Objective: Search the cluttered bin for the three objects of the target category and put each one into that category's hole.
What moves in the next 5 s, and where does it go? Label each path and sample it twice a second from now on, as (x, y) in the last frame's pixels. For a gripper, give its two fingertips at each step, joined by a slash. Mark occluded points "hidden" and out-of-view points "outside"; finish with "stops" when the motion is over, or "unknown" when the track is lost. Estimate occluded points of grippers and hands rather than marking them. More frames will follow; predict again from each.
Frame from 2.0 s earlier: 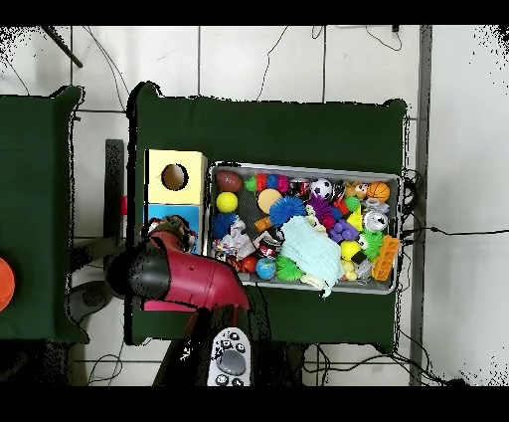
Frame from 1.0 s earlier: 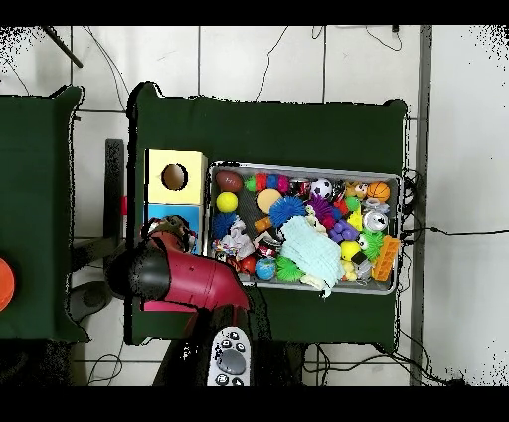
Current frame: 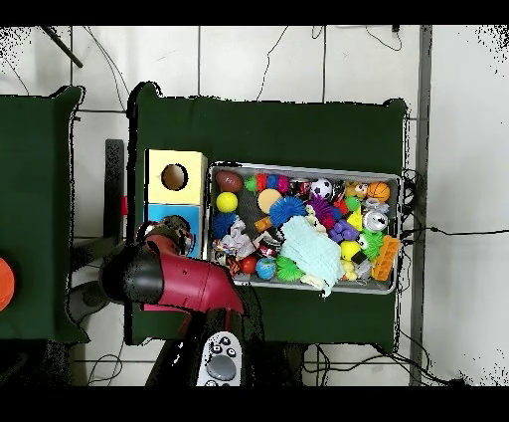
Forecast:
gripper: (179, 223)/(179, 223) (180, 221)/(180, 221) (182, 219)/(182, 219) (182, 219)/(182, 219) (181, 223)/(181, 223) (180, 230)/(180, 230) (177, 222)/(177, 222) (183, 218)/(183, 218) (240, 196)/(240, 196) (302, 170)/(302, 170) (320, 161)/(320, 161)

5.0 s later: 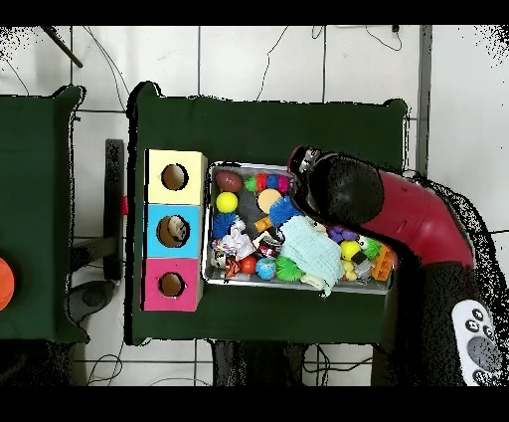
gripper: (319, 160)/(319, 160) (315, 150)/(315, 150) (325, 148)/(325, 148) (352, 141)/(352, 141) (360, 114)/(366, 114) (344, 109)/(363, 110) (338, 111)/(357, 111) (351, 114)/(369, 115) (366, 119)/(384, 119) (362, 122)/(380, 122) (362, 127)/(379, 127)

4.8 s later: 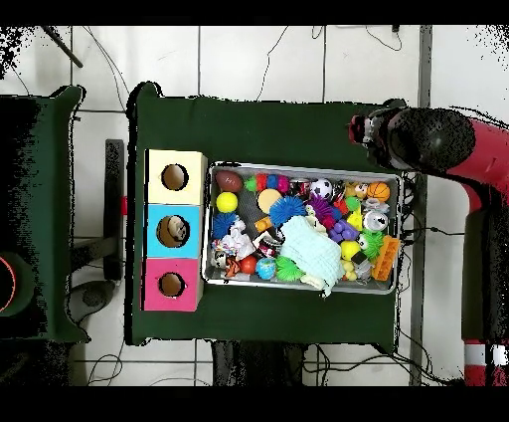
gripper: (361, 125)/(379, 124) (366, 129)/(384, 129) (378, 122)/(396, 122) (375, 125)/(393, 125) (371, 130)/(389, 129) (370, 139)/(387, 138) (375, 153)/(391, 153) (370, 172)/(386, 172) (363, 174)/(378, 174) (351, 178)/(365, 177) (351, 179)/(365, 178)

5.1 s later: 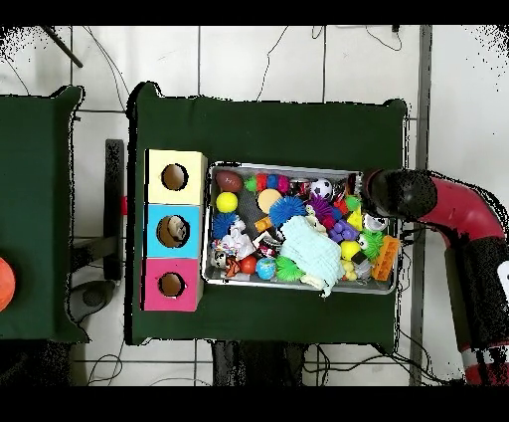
gripper: (352, 178)/(367, 178) (380, 176)/(396, 176) (399, 183)/(415, 184) (403, 191)/(418, 192) (396, 200)/(412, 201) (386, 207)/(401, 208) stops

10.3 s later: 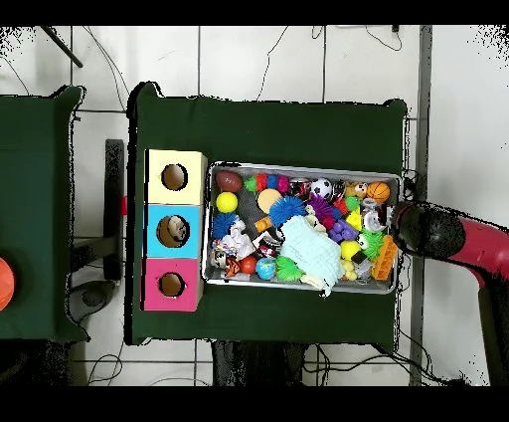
gripper: (384, 207)/(400, 207) (384, 206)/(399, 206) (384, 205)/(399, 206) (381, 204)/(396, 204) (360, 198)/(374, 198) (361, 197)/(370, 197) (359, 198)/(364, 198) (359, 200)/(364, 200) (358, 202)/(363, 202) (351, 203)/(357, 203) (326, 207)/(332, 207)

